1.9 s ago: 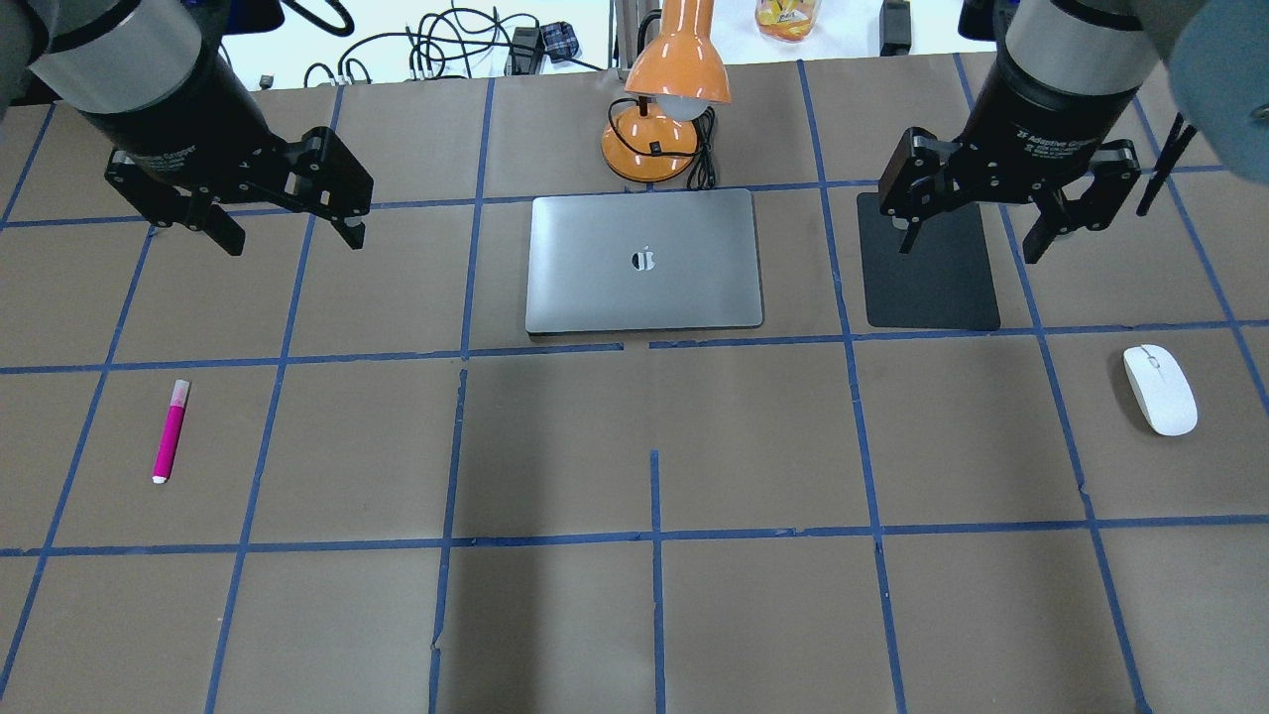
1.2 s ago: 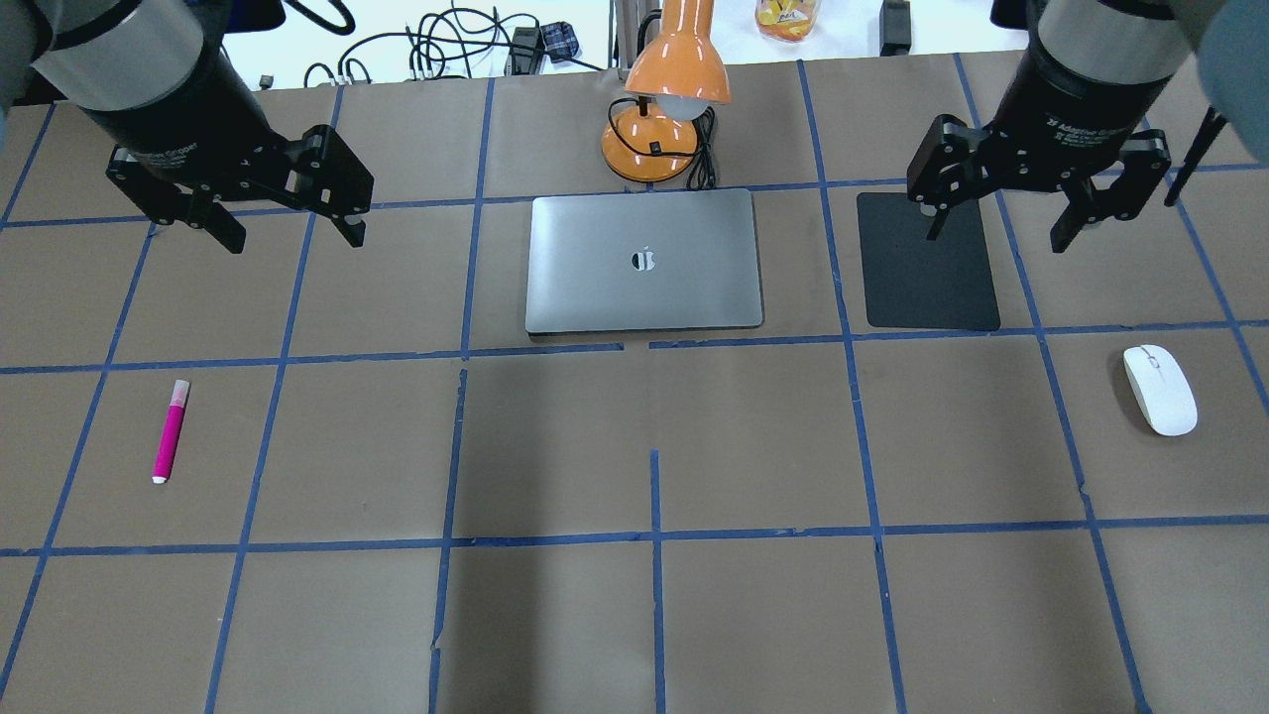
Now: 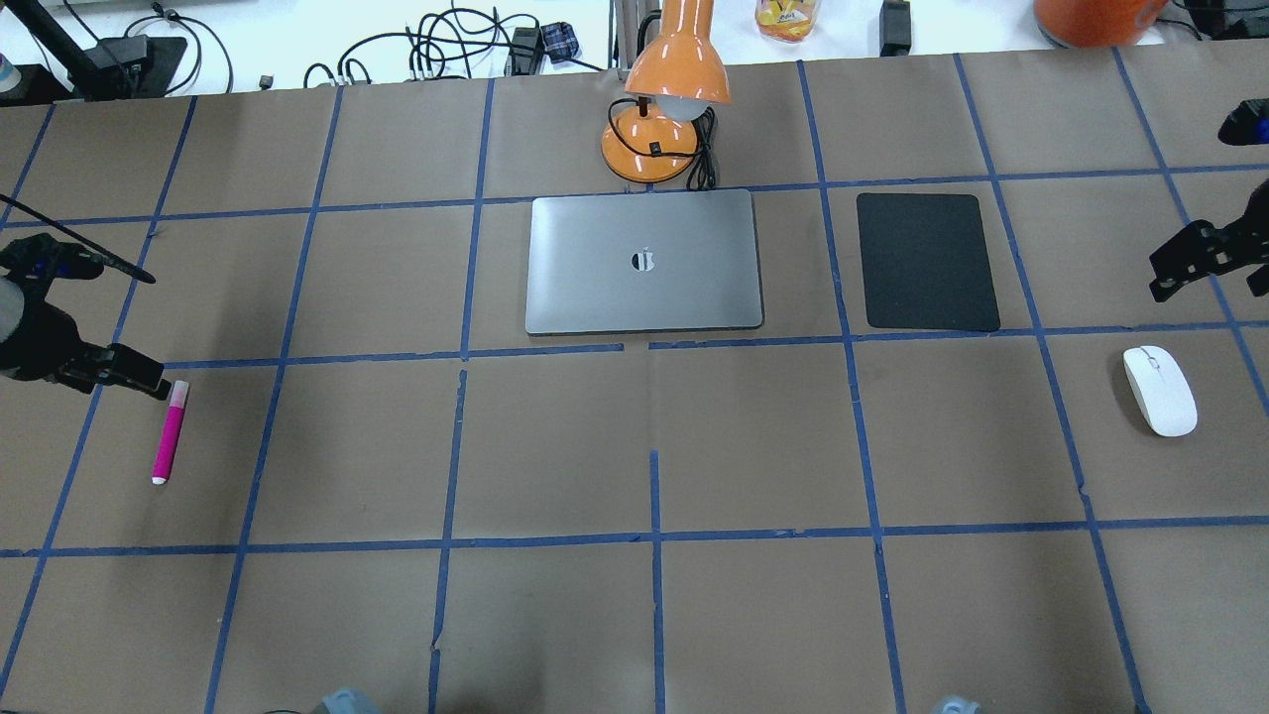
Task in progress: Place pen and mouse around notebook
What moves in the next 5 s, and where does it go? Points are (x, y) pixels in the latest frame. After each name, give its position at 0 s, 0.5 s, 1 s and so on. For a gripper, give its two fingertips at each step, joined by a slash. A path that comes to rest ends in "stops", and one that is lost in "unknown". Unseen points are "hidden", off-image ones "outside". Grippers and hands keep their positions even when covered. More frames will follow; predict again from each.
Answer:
pink pen: (171, 432) (171, 432) (170, 432) (165, 429) (190, 399) (322, 357) (506, 376) (610, 416) (625, 426) (639, 437) (652, 446)
white computer mouse: (1160, 389) (1160, 389) (1160, 389) (1160, 389) (1159, 389) (1157, 391) (1168, 379) (1142, 340) (1069, 306) (995, 272) (926, 240)
robot's left gripper: (96, 384)/(166, 389) (127, 428)/(191, 425) (154, 436)/(192, 433) (163, 434)/(175, 432) (184, 402)/(197, 396) (322, 363)/(335, 354) (504, 382)/(513, 370) (614, 424)/(617, 411) (647, 443)/(649, 430) (650, 441)/(664, 397) (560, 359)/(637, 323)
robot's right gripper: (1155, 293)/(1245, 289) (1157, 344)/(1234, 341) (1132, 371)/(1204, 369) (1120, 379)/(1189, 378) (1111, 391)/(1178, 390) (1121, 392)/(1167, 391) (1141, 384)/(1188, 381) (1099, 333)/(1148, 331) (999, 263)/(1046, 264) (923, 231)/(967, 234) (898, 238)/(940, 241)

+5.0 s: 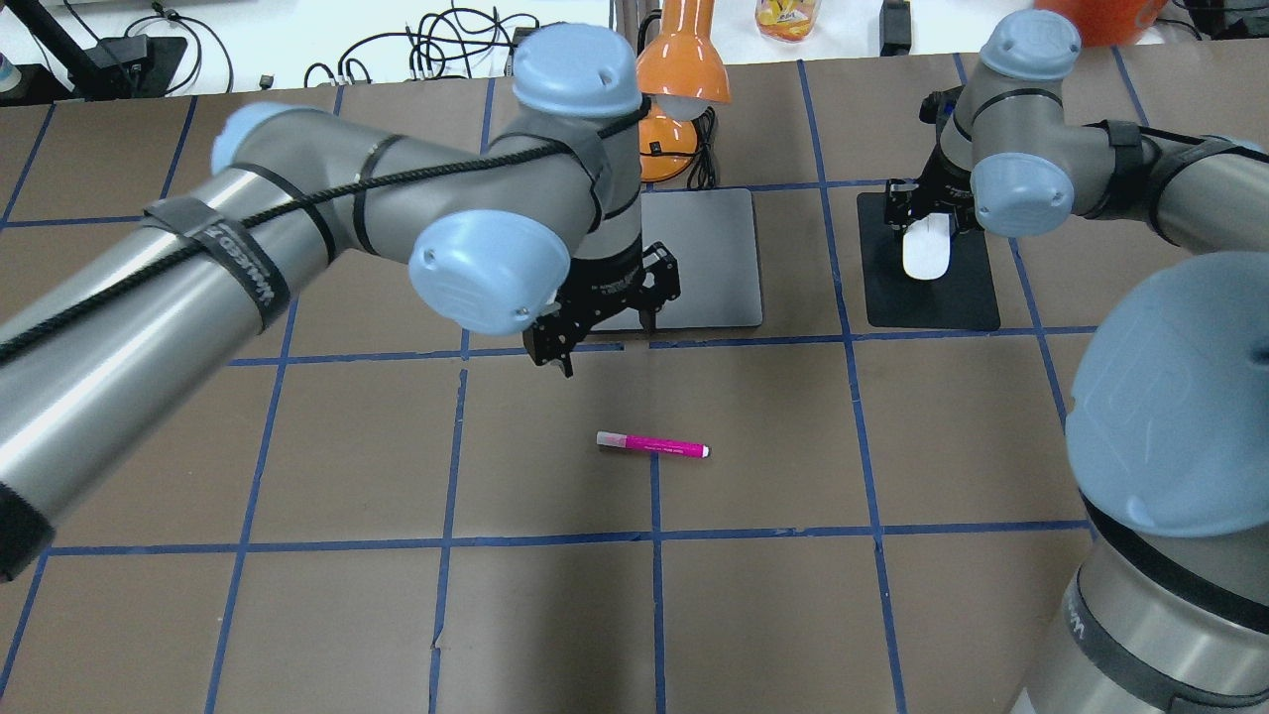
robot's left gripper: (568, 367)/(642, 329) (444, 271)/(539, 267) (351, 231)/(448, 234) (336, 230)/(435, 233) stops
robot's right gripper: (898, 238)/(941, 241) (893, 235)/(948, 239) (891, 218)/(961, 223) (894, 231)/(982, 241) (890, 264)/(997, 274) (905, 268)/(1016, 278) (906, 267)/(1017, 278) (906, 265)/(1018, 276) (906, 262)/(1017, 273) stops

